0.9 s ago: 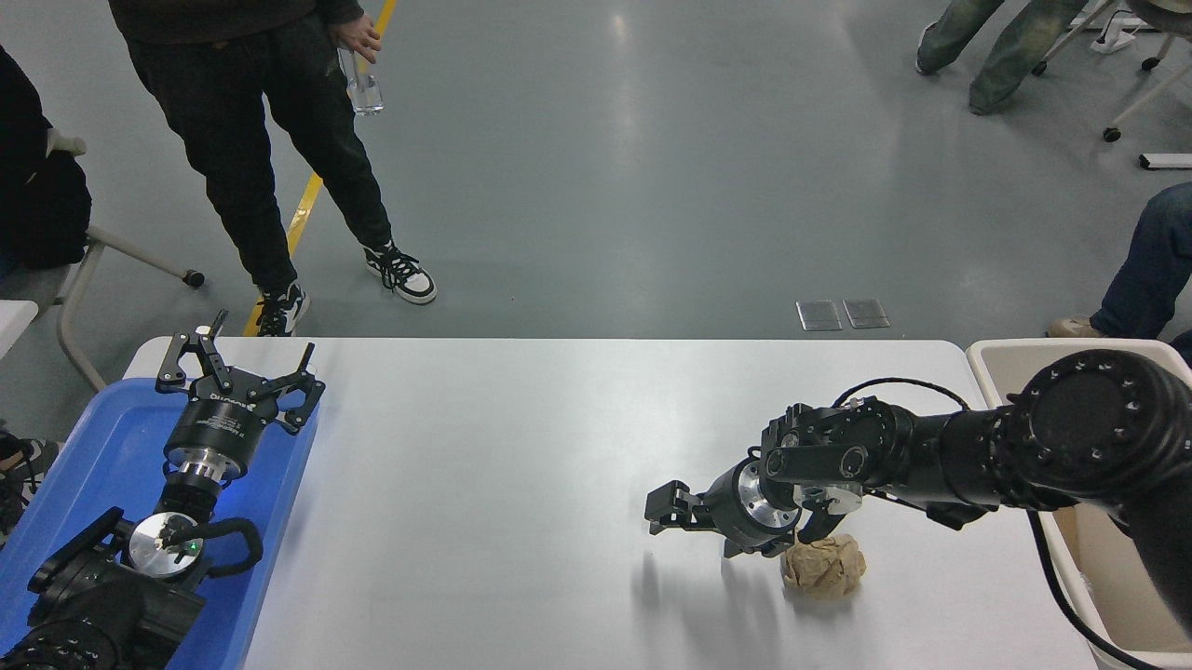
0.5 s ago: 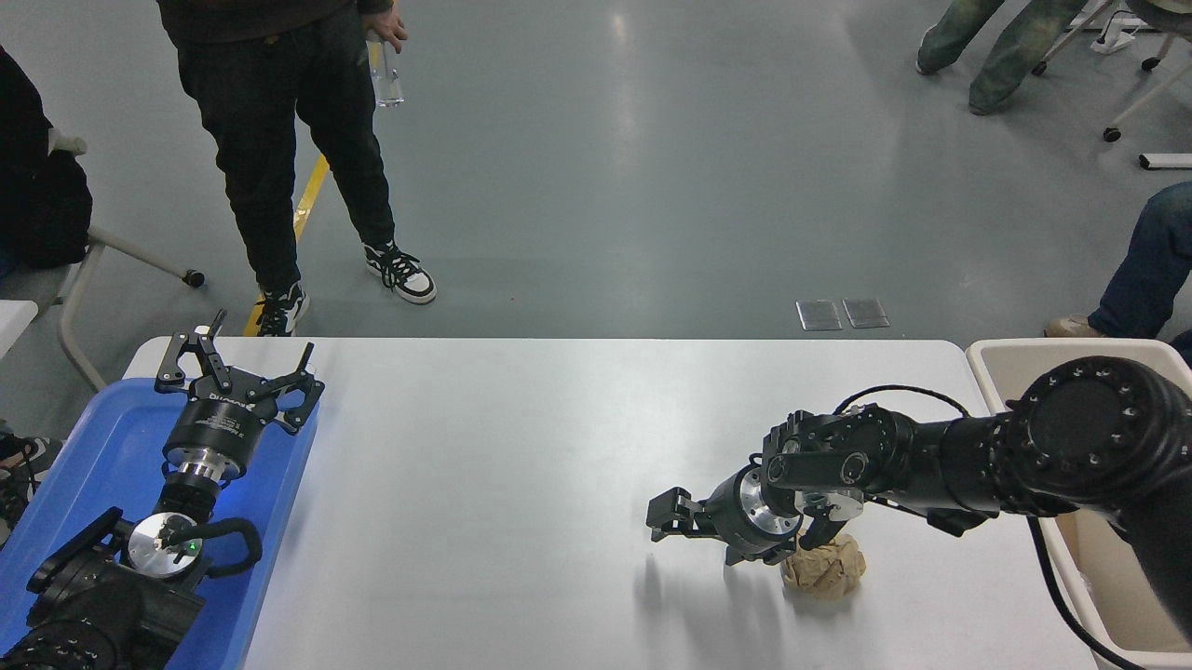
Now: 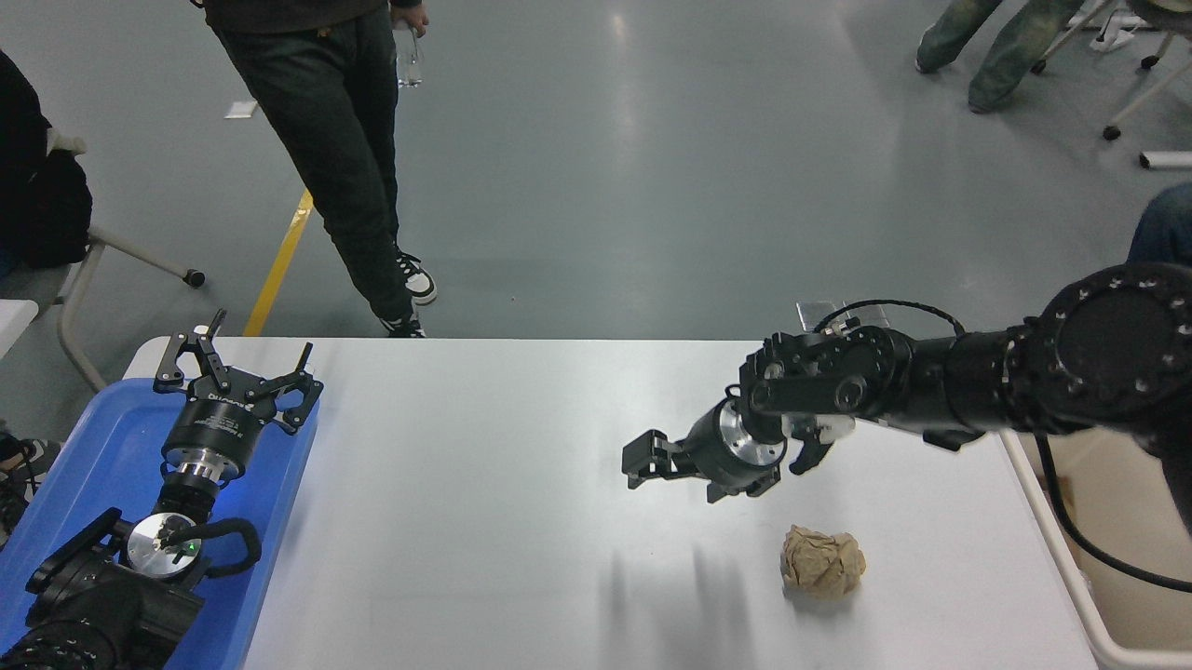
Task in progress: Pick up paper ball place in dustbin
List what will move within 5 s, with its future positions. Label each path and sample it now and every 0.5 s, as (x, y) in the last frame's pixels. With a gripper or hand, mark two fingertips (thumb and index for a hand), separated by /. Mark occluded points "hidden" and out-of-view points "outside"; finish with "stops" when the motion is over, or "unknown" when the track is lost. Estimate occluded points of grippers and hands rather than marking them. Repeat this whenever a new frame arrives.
crumpled brown paper ball: (823, 564) (823, 564) (823, 564) (823, 564) (823, 564) (823, 564) (824, 565) (826, 567) (864, 508) (927, 406) (1022, 353)
human hand on the left: outside (281, 97)/(283, 115) (525, 80)/(517, 110) (584, 4)/(579, 13) (534, 9)/(523, 22) (515, 10)/(501, 27) (503, 11)/(488, 30) outside outside outside outside
human hand on the right: (414, 26)/(421, 37) (478, 59)/(507, 72) (527, 19)/(561, 32) outside outside outside outside (663, 45)/(644, 70) (659, 69)/(654, 96) (660, 79)/(662, 104) (664, 34)/(674, 51)
robot's right gripper: (639, 480)/(711, 494) (747, 403)/(834, 407) (946, 379)/(1050, 362) (913, 439)/(1007, 426) (842, 513)/(921, 511) (804, 538)/(878, 538) (805, 556)/(874, 554) (832, 563)/(839, 563) (877, 510)/(877, 510) (935, 386)/(935, 386) (1014, 347)/(1014, 347)

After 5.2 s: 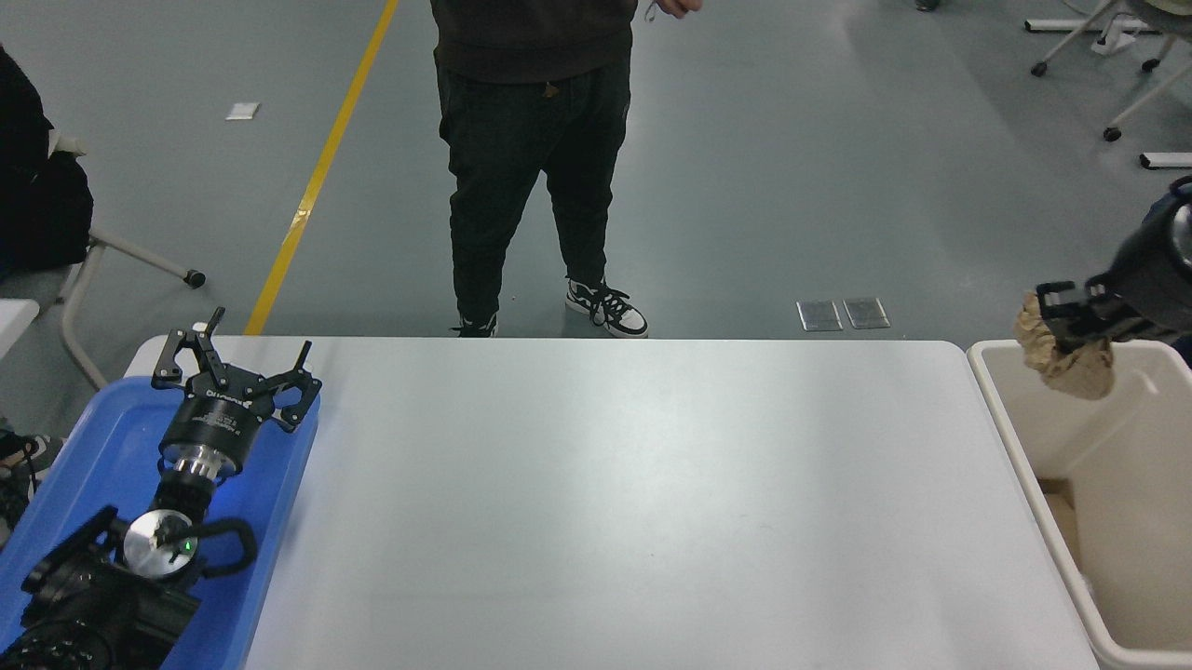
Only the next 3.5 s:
crumpled brown paper ball: (1065, 346) hidden (1185, 439) (1140, 484) hidden hidden hidden hidden
human hand on the left: outside outside (559, 7)/(546, 33) (474, 12)/(470, 41) outside outside (92, 251)/(65, 255) (477, 175)/(471, 186)
human hand on the right: (663, 6)/(678, 17) outside outside outside (477, 24)/(467, 35) (502, 50)/(506, 62) (541, 57)/(545, 72) (680, 97)/(680, 113)
robot's right gripper: (1085, 339)/(1085, 339) outside outside (1108, 478)/(1181, 517) (1098, 461)/(1181, 504) (1098, 383)/outside (941, 410)/(1033, 418) (826, 455)/(921, 443)

